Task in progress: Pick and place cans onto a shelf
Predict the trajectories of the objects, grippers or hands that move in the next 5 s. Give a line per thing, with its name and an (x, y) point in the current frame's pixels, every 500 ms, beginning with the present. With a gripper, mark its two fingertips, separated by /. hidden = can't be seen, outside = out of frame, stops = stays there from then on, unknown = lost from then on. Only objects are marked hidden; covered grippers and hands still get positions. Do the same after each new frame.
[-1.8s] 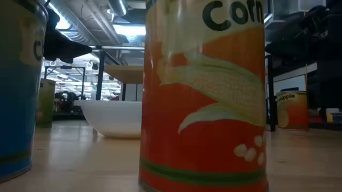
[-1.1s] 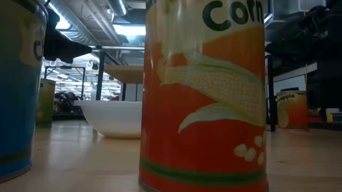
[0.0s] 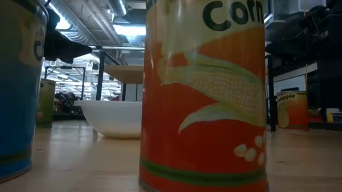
robot's right gripper: (267, 50)/(264, 51) (277, 41)/(273, 44) (281, 17)/(275, 22) (288, 6)/(271, 24) outside (285, 6)/(285, 18) outside/(286, 9) outside/(286, 8) outside/(279, 13) (280, 37)/(280, 44) (287, 54)/(287, 58)

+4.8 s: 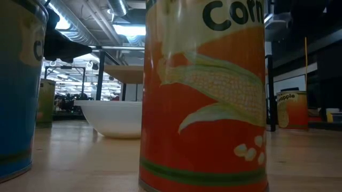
orange pineapple can: (292, 110) (292, 110) (292, 110) (292, 110) (292, 110) (292, 110) (291, 110) (291, 110) (291, 110) (287, 96) (281, 73)
robot's right gripper: (288, 49)/(288, 54) (293, 57)/(292, 64) (299, 84)/(297, 87) (293, 86)/(297, 87) (290, 96)/(295, 97) (289, 98)/(294, 99) (291, 98)/(294, 99) (292, 99)/(293, 99) (293, 99)/(293, 99) (289, 90)/(289, 90) (283, 62)/(283, 62)

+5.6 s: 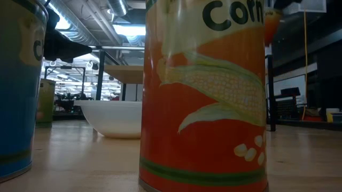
robot's right gripper: (272, 14)/(272, 14) (239, 11)/(239, 11) (232, 36)/(232, 36) (229, 51)/(229, 51) (229, 53)/(229, 54) (229, 53)/(229, 54) (228, 53)/(228, 54) (228, 53)/(228, 54) (228, 53)/(228, 54) (231, 37)/(230, 39) (232, 12)/(231, 16)

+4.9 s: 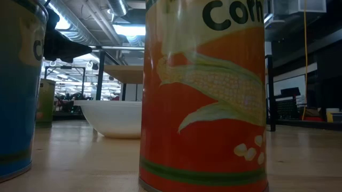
robot's right gripper: (231, 17)/(230, 20) outside (279, 8)/(273, 14) (296, 25)/(288, 33) outside outside outside outside outside outside outside

